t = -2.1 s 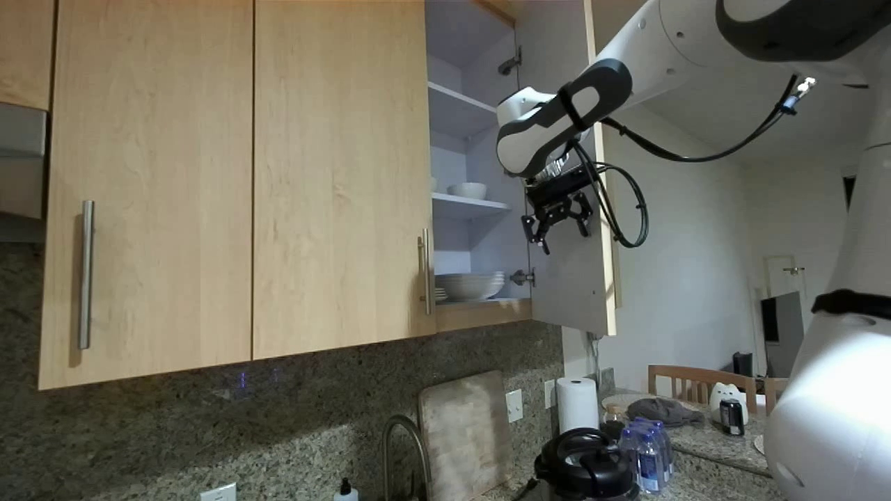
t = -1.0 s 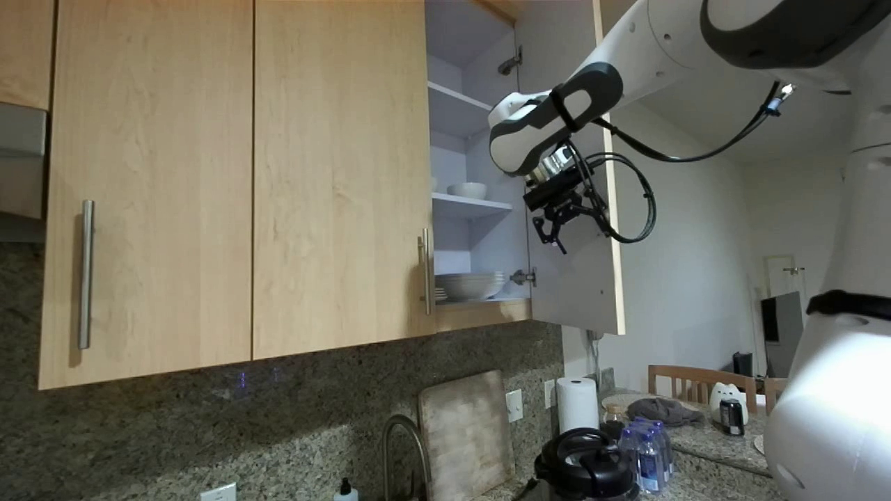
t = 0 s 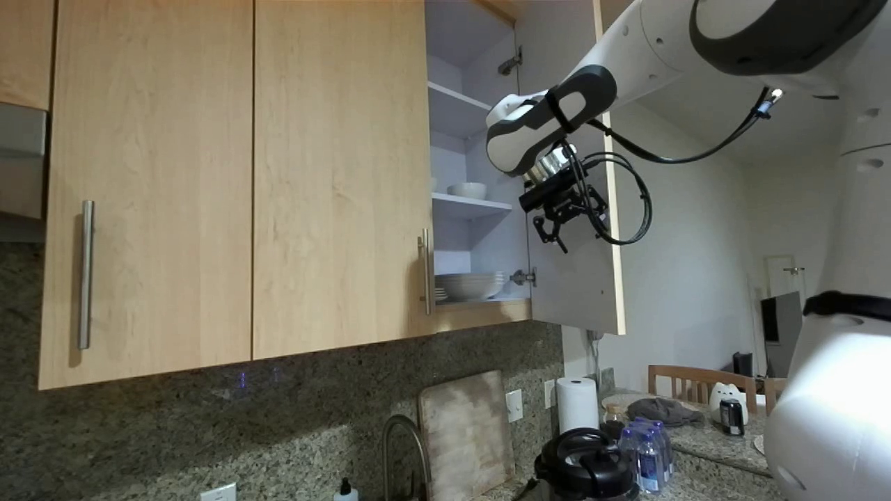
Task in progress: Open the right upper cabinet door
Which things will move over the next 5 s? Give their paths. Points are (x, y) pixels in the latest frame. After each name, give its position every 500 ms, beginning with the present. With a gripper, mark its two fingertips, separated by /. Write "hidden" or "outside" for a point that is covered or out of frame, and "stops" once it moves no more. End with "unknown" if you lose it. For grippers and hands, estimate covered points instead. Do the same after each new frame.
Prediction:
wooden cabinet door with white inner face: (569, 163) (572, 163) (575, 163) (582, 163) (586, 163) stops
gripper: (605, 230)/(569, 249) (604, 230)/(568, 250) (615, 229)/(579, 248) (626, 226)/(592, 245) (633, 228)/(600, 246) (633, 228)/(599, 246) (637, 227)/(605, 245) (647, 225)/(615, 243) (651, 225)/(619, 242) (646, 229)/(614, 244) (630, 235)/(597, 248)

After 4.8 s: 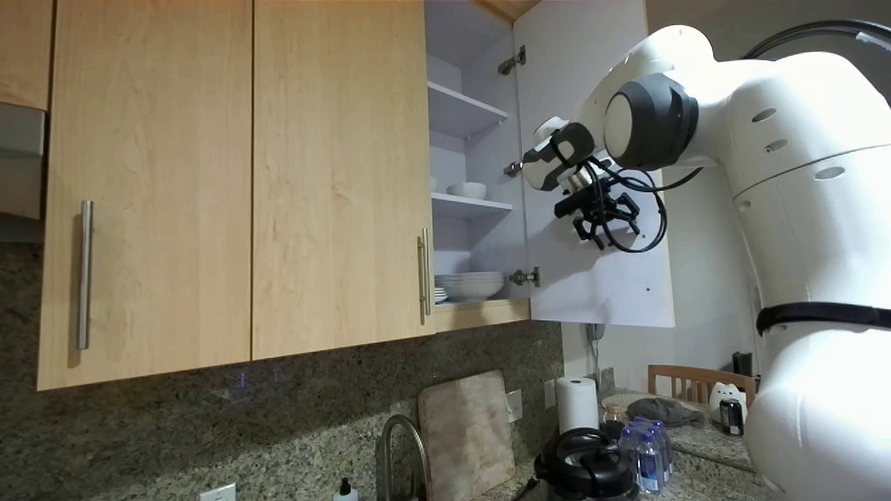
gripper: (638, 232)/(606, 247) (616, 238)/(583, 251) (591, 244)/(557, 256) (576, 250)/(541, 262) (556, 254)/(522, 267) (555, 243)/(522, 255) (572, 249)/(537, 260) (555, 260)/(519, 268) (516, 279)/(478, 287) (527, 292)/(488, 302) (557, 299)/(518, 309)

